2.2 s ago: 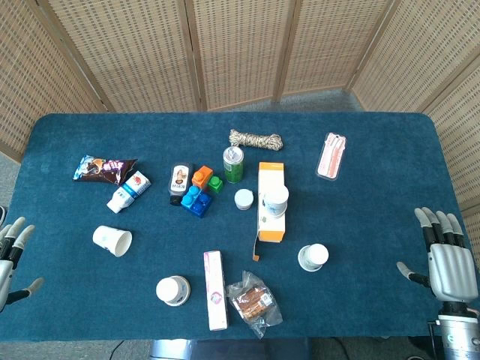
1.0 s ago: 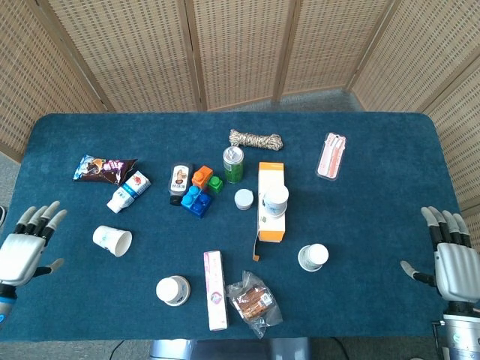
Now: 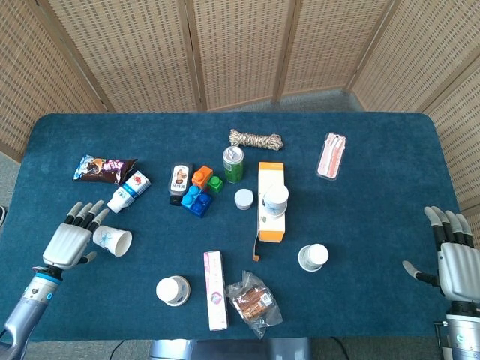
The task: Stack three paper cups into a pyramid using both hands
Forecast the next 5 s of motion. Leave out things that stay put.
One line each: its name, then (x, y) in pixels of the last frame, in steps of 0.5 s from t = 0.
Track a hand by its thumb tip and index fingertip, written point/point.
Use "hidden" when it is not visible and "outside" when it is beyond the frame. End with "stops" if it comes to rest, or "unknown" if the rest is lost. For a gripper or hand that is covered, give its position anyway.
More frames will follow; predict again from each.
white paper cup: (113, 241) (113, 241) (110, 242) (97, 231) (98, 228) (105, 225) (113, 224) (123, 233) (128, 236) stops
left robot hand: (95, 254)/(107, 210) (97, 250)/(106, 221) (96, 247)/(101, 224) (84, 236)/(91, 212) (86, 231)/(102, 212) (88, 228)/(116, 211) (93, 228)/(127, 212) (99, 230)/(139, 209) (104, 236)/(136, 208) (103, 246)/(126, 211) (105, 248)/(124, 216)

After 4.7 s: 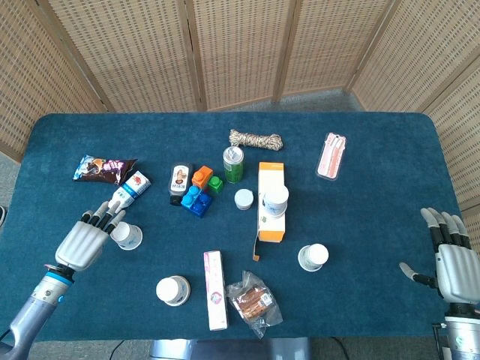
white paper cup: (127, 236) (125, 237) (130, 237) (159, 234) (191, 235) (211, 231) (215, 227) stops
left robot hand: (101, 250)/(124, 212) (107, 246)/(124, 218) (116, 245)/(128, 220) (143, 243)/(156, 216) (174, 241)/(191, 218) (196, 238)/(215, 215) (200, 236)/(218, 211) (197, 237)/(219, 204) (178, 240)/(202, 205) (151, 246)/(178, 212) (135, 270)/(166, 235)

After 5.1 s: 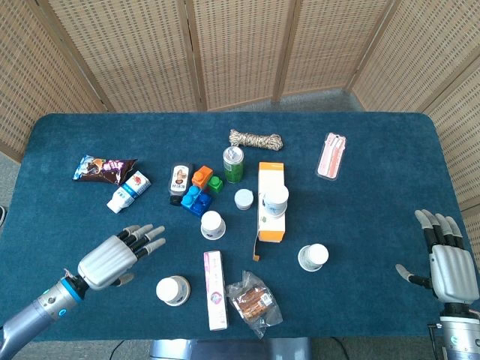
white paper cup: (172, 290) (172, 290) (172, 290) (172, 289) (168, 278) (158, 251) (167, 239) (174, 232) (181, 229) (187, 229) (190, 228)
left robot hand: (133, 276)/(164, 241) (137, 296)/(172, 262) (152, 302)/(186, 272) (158, 298)/(185, 275) (155, 287)/(176, 265) (147, 261)/(163, 237) (157, 249)/(170, 225) (166, 241)/(177, 217) (174, 239)/(182, 214) (180, 239)/(187, 214) (183, 240)/(192, 208)

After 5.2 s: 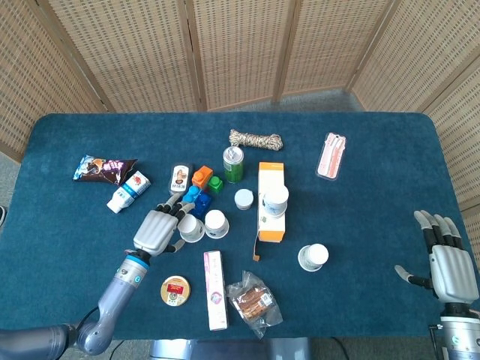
white paper cup: (313, 257) (313, 257) (313, 257) (313, 257) (313, 257) (313, 257) (313, 257) (313, 257) (312, 257) (304, 256) (274, 252)
left robot hand: (184, 241)/(193, 205) (157, 239)/(168, 199) (119, 243)/(130, 197) (77, 259)/(81, 208) (53, 275)/(52, 221) (48, 279)/(47, 224) stops
right robot hand: (396, 266)/(415, 212) (396, 267)/(415, 212) (393, 268)/(411, 213) (387, 271)/(402, 217) (373, 276)/(381, 222) (347, 282)/(345, 229) (320, 280)/(312, 231) (313, 274)/(306, 236) (312, 267)/(307, 239) (305, 266)/(299, 240) (277, 265)/(270, 237)

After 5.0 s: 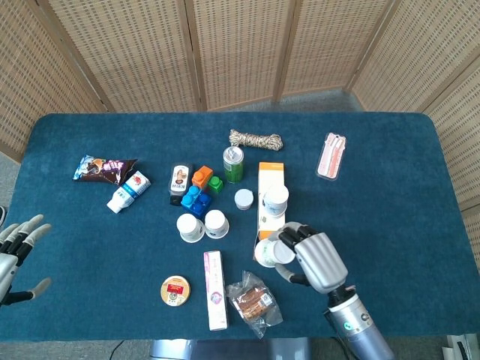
white paper cup: (274, 252) (247, 248) (230, 244) (219, 238) (212, 230) (207, 224) (202, 221) stops
right robot hand: (277, 265)/(270, 237) (249, 263)/(239, 234) (232, 258)/(221, 229) (219, 252)/(207, 223) (210, 242)/(198, 214) (204, 234)/(190, 207) (199, 234)/(183, 205) (198, 233)/(183, 204) (197, 234)/(179, 198) (199, 235)/(176, 190) (203, 234)/(177, 185)

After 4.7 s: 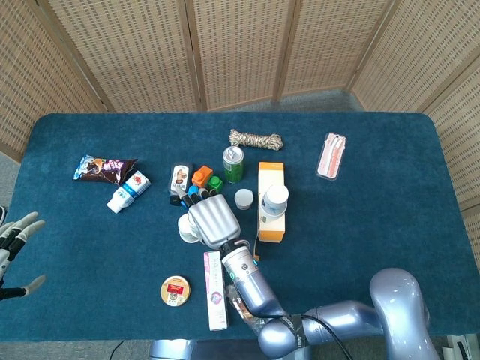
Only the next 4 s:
left robot hand: (44, 277)/(44, 222) (45, 277)/(44, 223) (45, 277)/(44, 223) (45, 277)/(44, 223) (48, 279)/(48, 225) (49, 281)/(51, 227) (50, 282)/(52, 228) (51, 285)/(54, 231) (48, 285)/(49, 232)
right robot hand: (200, 235)/(177, 187) (205, 234)/(178, 184) (207, 232)/(180, 180) (212, 228)/(189, 177) (245, 214)/(233, 155) (288, 200)/(289, 142) (342, 198)/(355, 143) (391, 215)/(415, 162) (406, 247)/(426, 194)

